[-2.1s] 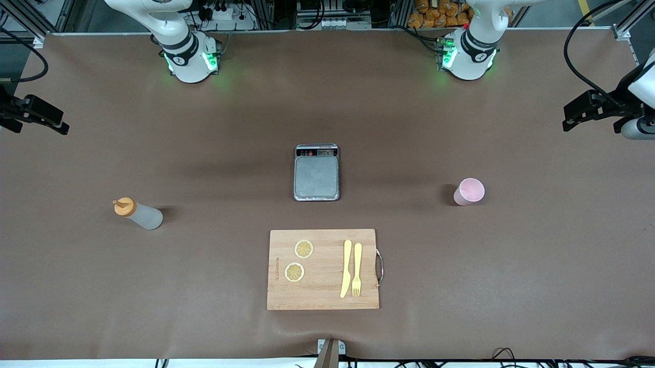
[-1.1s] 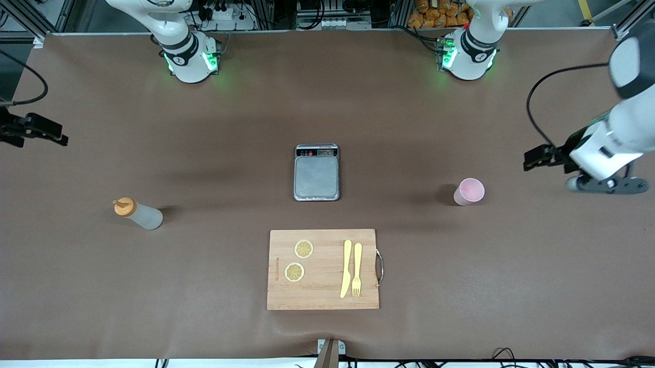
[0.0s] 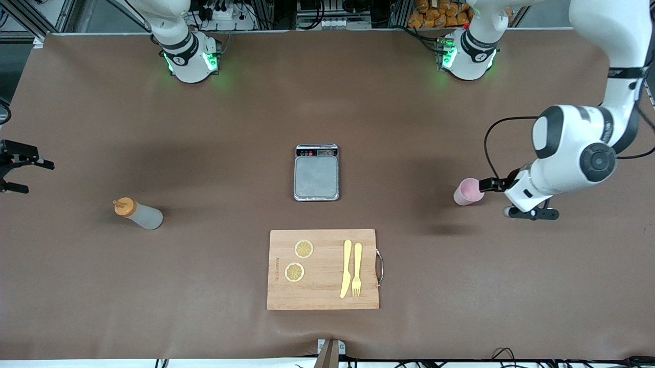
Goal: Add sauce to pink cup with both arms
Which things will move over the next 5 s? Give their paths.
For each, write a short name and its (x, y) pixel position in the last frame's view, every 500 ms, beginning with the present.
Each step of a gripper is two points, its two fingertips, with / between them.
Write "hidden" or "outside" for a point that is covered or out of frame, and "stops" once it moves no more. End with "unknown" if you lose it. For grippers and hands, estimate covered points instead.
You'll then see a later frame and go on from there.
pink cup: (469, 191) (468, 191) (468, 190) (466, 191) (418, 181) (365, 168) (330, 164) (317, 168) stops
robot's left gripper: (482, 189)/(511, 190) (470, 188)/(495, 190) (472, 185)/(486, 186) (478, 190)/(479, 191) (437, 183)/(438, 184) (377, 163)/(378, 163) (337, 157)/(338, 157) (327, 164)/(327, 164) (323, 166)/(328, 166) (326, 175)/(353, 172) (407, 178)/(442, 170)
robot's right gripper: (29, 189)/(53, 167) (47, 210)/(65, 181) (61, 218)/(76, 189) (80, 219)/(93, 190) (96, 224)/(109, 197) (109, 225)/(120, 198) (116, 224)/(127, 197) (117, 224)/(128, 198) (124, 228)/(135, 201) (130, 226)/(140, 200) (137, 219)/(142, 204)

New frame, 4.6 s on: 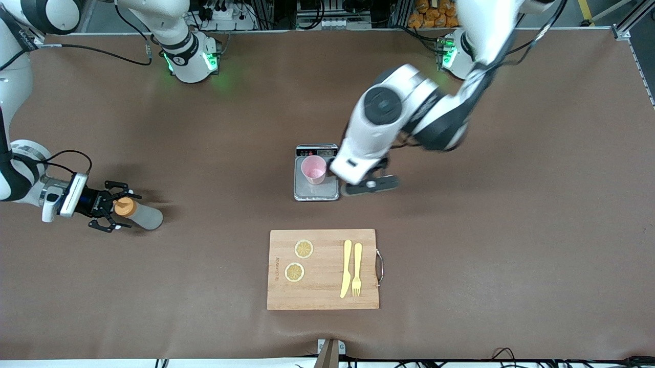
sauce bottle with orange cap: (141, 214) (141, 214) (140, 215) (152, 219) (172, 211) (179, 199) (203, 192) (244, 177) (247, 171) (247, 168) (251, 163)
robot's left gripper: (337, 175)/(369, 171) (430, 179)/(467, 172) (508, 171)/(549, 165) (544, 149)/(590, 145) (536, 147)/(580, 143) (529, 143)/(571, 138) stops
robot's right gripper: (131, 226)/(141, 199) (137, 219)/(142, 205) (137, 220)/(141, 207) (152, 225)/(155, 212) (175, 218)/(175, 204) (180, 206)/(181, 192) (197, 198)/(199, 184) (237, 183)/(238, 169) (241, 178)/(242, 164) (250, 170)/(251, 157) (254, 167)/(255, 154)

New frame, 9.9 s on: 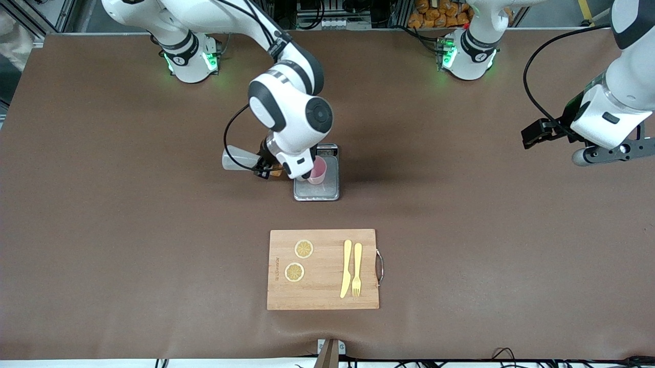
sauce bottle with orange cap: (252, 163) hidden (203, 178) (188, 183) (193, 201) (202, 213) stops
robot's right gripper: (254, 169)/(257, 157) (240, 176)/(246, 164) (205, 179)/(214, 169) (176, 185)/(187, 172) (147, 199)/(168, 179) (149, 206)/(173, 183) (153, 209)/(176, 187) (171, 217)/(192, 195) (181, 225)/(199, 202) (190, 223)/(205, 203) (191, 223)/(201, 210)

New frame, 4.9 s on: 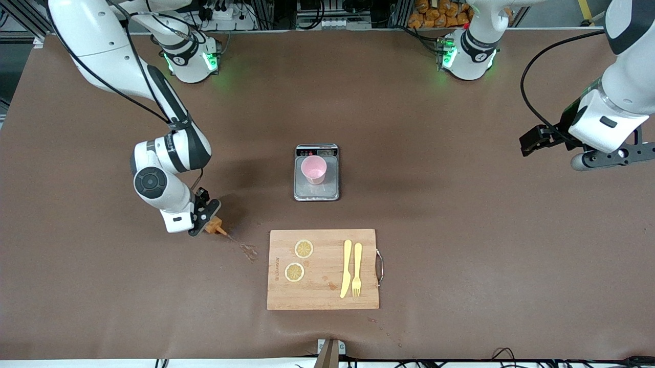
sauce bottle with orange cap: (202, 213) (187, 221) (172, 229) (148, 230) (137, 233) (139, 231) (143, 230) (146, 230) (137, 237) stops
robot's right gripper: (193, 221)/(202, 208) (181, 227)/(190, 216) (168, 233)/(178, 222) (147, 233)/(157, 222) (138, 239)/(148, 226) (143, 242)/(152, 229) (146, 239)/(153, 226) (151, 239)/(158, 226) (138, 246)/(146, 233) (139, 246)/(148, 232) (126, 253)/(143, 226)

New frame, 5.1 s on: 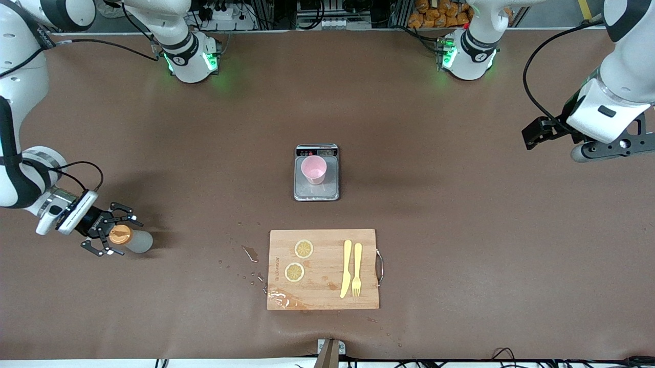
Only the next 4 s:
robot's left gripper: (529, 146)/(571, 140) (525, 145)/(567, 140) (523, 145)/(566, 139) (523, 144)/(565, 139) (524, 144)/(567, 139) (531, 142)/(574, 136) (543, 141)/(587, 135) (547, 135)/(590, 129) (550, 134)/(592, 128)
robot's right gripper: (124, 254)/(141, 227) (92, 261)/(111, 233) (71, 251)/(90, 219) (86, 247)/(105, 214) (82, 211)/(107, 182) (62, 174)/(95, 156) (51, 139)/(89, 137) (21, 129)/(62, 130) (15, 119)/(58, 120)

